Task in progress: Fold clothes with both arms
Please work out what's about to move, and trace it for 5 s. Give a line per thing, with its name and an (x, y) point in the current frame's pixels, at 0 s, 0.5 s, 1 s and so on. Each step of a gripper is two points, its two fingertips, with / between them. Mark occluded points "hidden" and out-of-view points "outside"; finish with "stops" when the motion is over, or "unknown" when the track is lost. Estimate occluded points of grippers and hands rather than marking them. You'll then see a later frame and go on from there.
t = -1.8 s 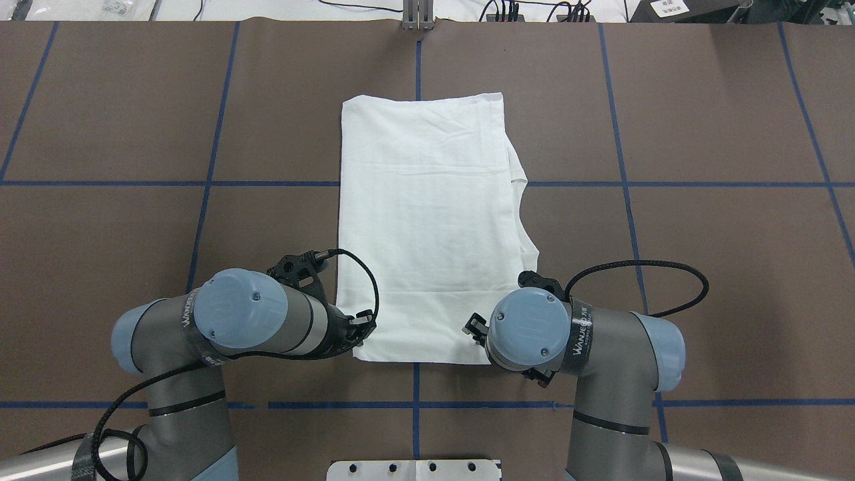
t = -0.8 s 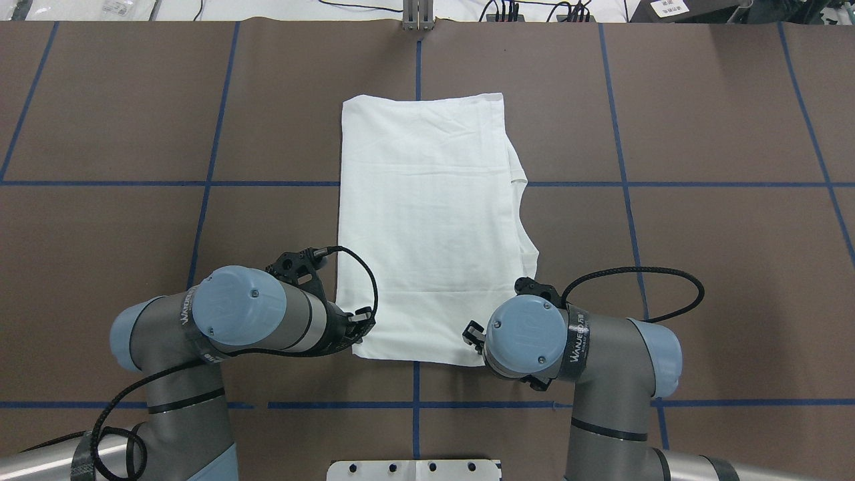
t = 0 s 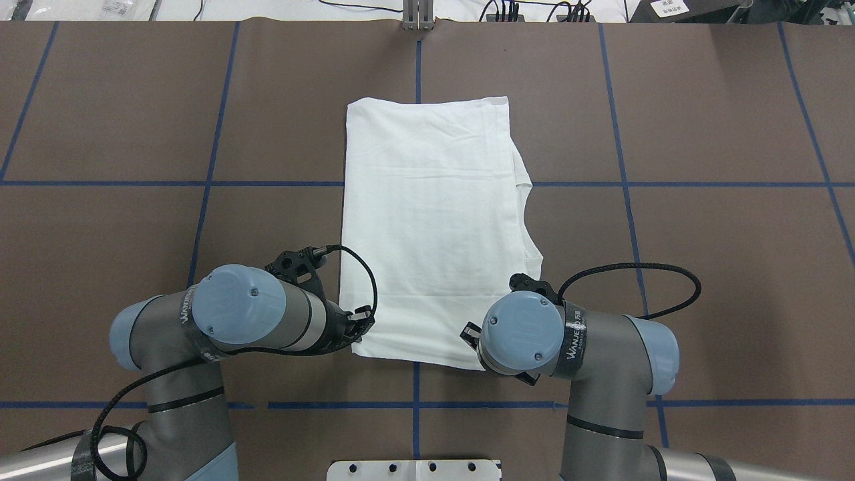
white shirt: (434, 234) (434, 234) (423, 260) (411, 289) (402, 308) (406, 281) (404, 266) (403, 255) (404, 249) stops
robot's left gripper: (355, 336)/(358, 335) (356, 337)/(359, 336) (349, 354)/(352, 353) (324, 437)/(327, 436) (321, 399)/(324, 397) (320, 274)/(323, 273) (328, 226)/(330, 225) (329, 209)/(332, 208) (320, 202)/(340, 193) (292, 187)/(337, 165) (227, 158)/(276, 144)
robot's right gripper: (494, 357)/(498, 360) (485, 348)/(489, 351) (481, 367)/(485, 370) (481, 426)/(486, 429) (473, 369)/(478, 372) (469, 268)/(474, 270) (456, 223)/(460, 225) (449, 202)/(452, 204) (442, 186)/(459, 197) (437, 163)/(479, 193) (507, 139)/(554, 159)

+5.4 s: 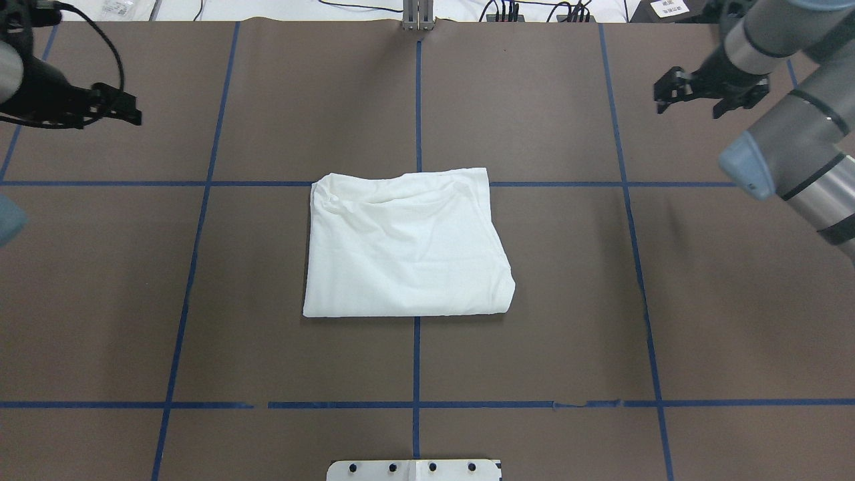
robot's left gripper: (79, 122)/(133, 120) outside outside outside outside outside stops
robot's right gripper: (665, 110)/(716, 114) (841, 130)/outside outside outside outside outside outside outside outside outside outside

